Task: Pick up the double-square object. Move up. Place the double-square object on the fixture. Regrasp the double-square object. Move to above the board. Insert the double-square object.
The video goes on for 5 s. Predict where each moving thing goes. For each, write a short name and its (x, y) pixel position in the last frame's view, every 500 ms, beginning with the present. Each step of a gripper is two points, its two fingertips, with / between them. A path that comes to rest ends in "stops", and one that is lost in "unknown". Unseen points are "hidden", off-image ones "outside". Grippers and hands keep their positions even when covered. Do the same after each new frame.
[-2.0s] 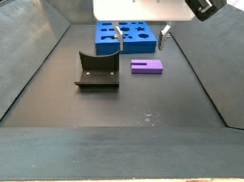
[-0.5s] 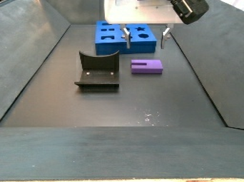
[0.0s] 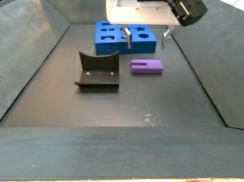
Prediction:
purple double-square block: (147, 66) (147, 66) (147, 66) (147, 66) (147, 66) (146, 66) (145, 66) (145, 65) (143, 64) (143, 58) (144, 46)
gripper: (132, 47)/(160, 48) (133, 50)/(160, 54) (133, 51)/(157, 58) (132, 54)/(151, 64) (132, 54)/(149, 64) (133, 58)/(146, 70) (137, 64)/(144, 72) (138, 64)/(143, 70) (136, 65)/(141, 70) (135, 59)/(140, 65) (136, 47)/(142, 52)

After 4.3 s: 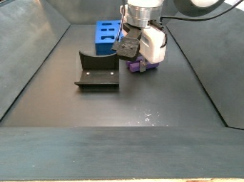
purple double-square block: (142, 63) (143, 51) (145, 38) (146, 25) (141, 11) (132, 4) (121, 1) (115, 3) (101, 15) (98, 16) (98, 31)
gripper: (135, 63)/(140, 68) (135, 53)/(141, 58) (136, 40)/(142, 45) (137, 24)/(144, 28) (134, 10)/(142, 14) (121, 1)/(132, 5) outside (103, 6)/(117, 8) (93, 22)/(109, 23) (89, 24)/(105, 23) (91, 37)/(106, 36)

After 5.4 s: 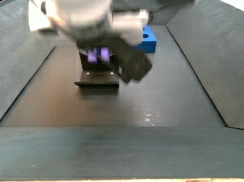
purple double-square block: (98, 45) (99, 61) (99, 65) stops
gripper: (92, 53)/(106, 53) (92, 71)/(104, 71) (82, 64)/(110, 63) (78, 46)/(109, 45) (77, 27)/(109, 26) (80, 6)/(111, 4) (80, 8)/(111, 4) (79, 9)/(112, 5) (80, 7)/(113, 5) stops

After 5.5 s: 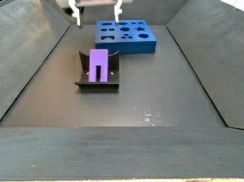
purple double-square block: (99, 65) (99, 65) (99, 65) (93, 61) (64, 45) (42, 29) (24, 16) stops
gripper: (84, 29)/(115, 27) (86, 47)/(115, 46) (87, 61)/(114, 58) (84, 57)/(98, 56) (54, 37)/(70, 37) (20, 7)/(40, 6) (17, 4)/(37, 3) stops

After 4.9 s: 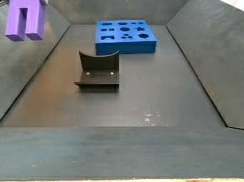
purple double-square block: (26, 16) (26, 16) (26, 16) (38, 11) (78, 3) hidden hidden hidden hidden hidden (115, 2)
gripper: (18, 3)/(38, 2) (18, 3)/(38, 2) (18, 3)/(38, 2) outside outside outside outside outside outside outside outside

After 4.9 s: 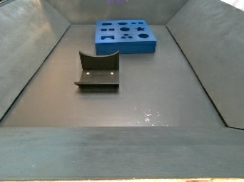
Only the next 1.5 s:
purple double-square block: (116, 1) (111, 6) (108, 11) (108, 14)
gripper: outside outside (101, 8)/(111, 8) (102, 11)/(112, 11)

